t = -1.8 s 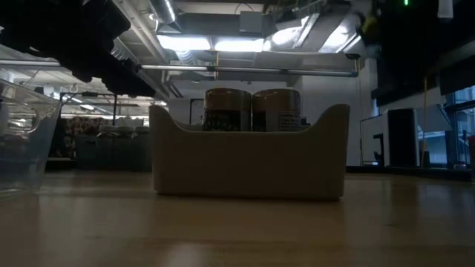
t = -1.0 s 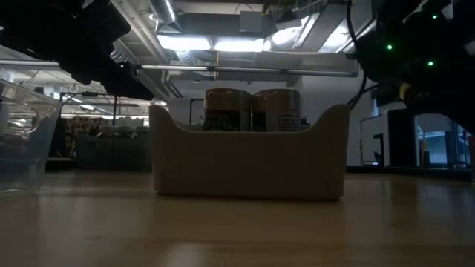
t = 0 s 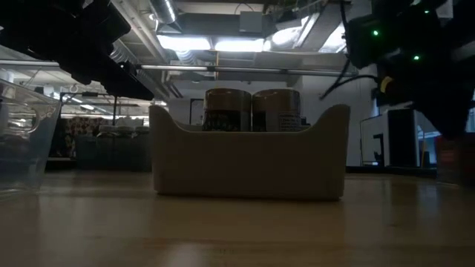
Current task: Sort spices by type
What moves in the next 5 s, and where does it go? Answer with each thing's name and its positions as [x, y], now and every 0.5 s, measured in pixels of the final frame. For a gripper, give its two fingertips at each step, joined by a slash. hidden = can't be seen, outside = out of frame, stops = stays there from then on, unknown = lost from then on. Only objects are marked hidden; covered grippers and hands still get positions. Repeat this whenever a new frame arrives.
smoked paprika tin: [460, 159] [425, 158] [425, 158] [425, 158] [425, 158] [425, 158] [426, 158] [428, 158] [412, 146] [383, 120] [330, 45]
robot's right gripper: [451, 143]/[462, 138] [404, 129]/[415, 128] [375, 124]/[385, 122] [387, 132]/[411, 127] [383, 133]/[415, 128] [393, 133]/[427, 126] [399, 131]/[435, 124] [411, 170]/[448, 163] [411, 179]/[426, 176] [388, 139]/[398, 147] outside/[334, 14]

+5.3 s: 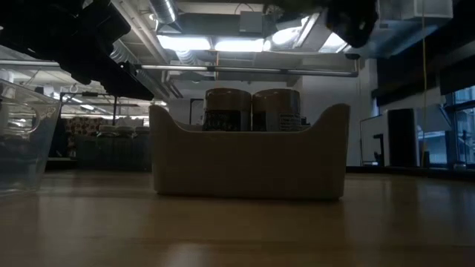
smoked paprika tin: [298, 0] [232, 0] [217, 88] [204, 133] [194, 144] [192, 148] [192, 148] [192, 148] [201, 148] [210, 148] [212, 148]
robot's left gripper: [151, 98]/[135, 89] [150, 99]/[135, 89] [150, 99]/[136, 87] [150, 99]/[136, 87] [150, 99]/[136, 87] [145, 67]/[123, 45] [145, 39]/outside [187, 74]/[144, 36] [204, 97]/[173, 72] [216, 97]/[189, 75] [216, 92]/[195, 67]
robot's right gripper: outside outside [186, 115]/[199, 130] [188, 181]/[206, 182] [156, 160]/[193, 177] [235, 56]/[245, 104] outside outside outside/[256, 5] stops

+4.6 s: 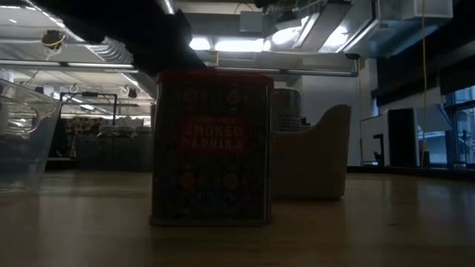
robot's left gripper: [214, 89]/[186, 64] [217, 92]/[195, 67] [211, 101]/[188, 79] [217, 113]/[199, 99] [196, 58]/[169, 32] outside outside outside outside outside outside

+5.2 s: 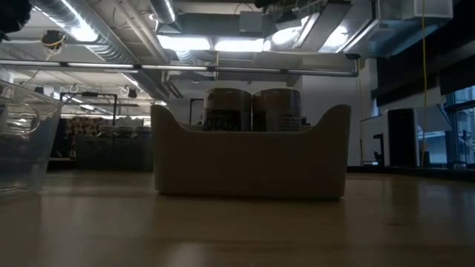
robot's left gripper: outside [93, 25]/[64, 10] [92, 45]/[62, 37] stops
robot's right gripper: outside/[256, 7] outside/[252, 6] outside outside outside outside outside outside outside outside outside

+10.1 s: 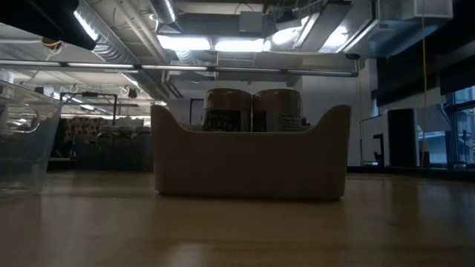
smoked paprika tin: hidden [442, 56] [315, 17] [273, 23] [289, 58] [304, 93] [304, 120] [299, 125] [294, 131] stops
robot's right gripper: outside outside outside/[319, 6] outside/[285, 19] [295, 42]/[306, 61] [301, 82]/[310, 89] [300, 117]/[311, 116] [303, 127]/[315, 123] [384, 17]/[367, 55] outside outside

